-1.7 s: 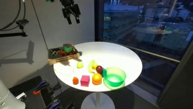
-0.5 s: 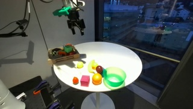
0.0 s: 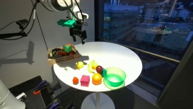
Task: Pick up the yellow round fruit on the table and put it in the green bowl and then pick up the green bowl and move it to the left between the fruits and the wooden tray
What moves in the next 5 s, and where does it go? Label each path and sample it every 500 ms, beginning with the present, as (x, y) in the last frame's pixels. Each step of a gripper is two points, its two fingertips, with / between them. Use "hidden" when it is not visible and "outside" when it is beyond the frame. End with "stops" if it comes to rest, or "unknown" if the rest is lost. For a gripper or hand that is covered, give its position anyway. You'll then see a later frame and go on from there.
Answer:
yellow lemon: (80, 65) (80, 65) (80, 65) (80, 65) (80, 65) (79, 65) (80, 64) (83, 62) (87, 58) (91, 55) (96, 53)
gripper: (83, 44)/(75, 42) (84, 53)/(77, 50) (85, 60)/(78, 57) (84, 64)/(77, 60) (83, 65)/(76, 62) (83, 65)/(76, 62) (83, 66)/(79, 64) (85, 62)/(80, 60) (86, 58)/(82, 56) (92, 55)/(88, 53) (99, 54)/(95, 52)

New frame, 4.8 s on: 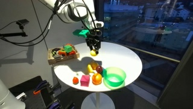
yellow lemon: (94, 53) (99, 55) (104, 56) (106, 60) (107, 64) (108, 69) (111, 76) (115, 81) (117, 80) (117, 79) (118, 79)
gripper: (97, 54)/(92, 52) (102, 55)/(98, 53) (107, 58)/(103, 55) (111, 61)/(106, 58) (112, 67)/(108, 64) (112, 71)/(108, 67) (112, 72)/(107, 67) (113, 71)/(106, 66) (112, 69)/(105, 64) (112, 69)/(105, 64) (112, 70)/(105, 65)

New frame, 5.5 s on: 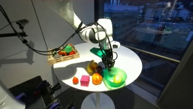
yellow lemon: (117, 79) (119, 76) (119, 70) (112, 62) (105, 57) (100, 56) (93, 56) (87, 59) (83, 60) (80, 62) (80, 64)
translucent green bowl: (115, 78) (116, 74) (117, 68) (115, 61) (109, 55) (103, 54) (97, 54) (90, 57) (86, 58) (83, 60) (82, 62)
gripper: (110, 71)/(107, 69) (109, 68)/(109, 68) (110, 64)/(110, 64) (108, 56)/(107, 56) (102, 52)/(101, 52) (96, 52)/(95, 52) (89, 52)/(89, 52) (82, 55)/(82, 55) (78, 56)/(78, 56) (76, 57)/(76, 57) (75, 59)/(74, 59)

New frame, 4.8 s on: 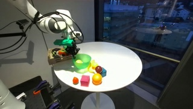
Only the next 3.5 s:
yellow lemon: (79, 63) (81, 65) (83, 67) stops
gripper: (75, 59)/(74, 59) (75, 59)/(75, 59) (77, 60)/(73, 59) (79, 59)/(72, 57) (81, 56)/(75, 53) (83, 55)/(77, 53) (80, 54)/(74, 51) (77, 49)/(70, 47)

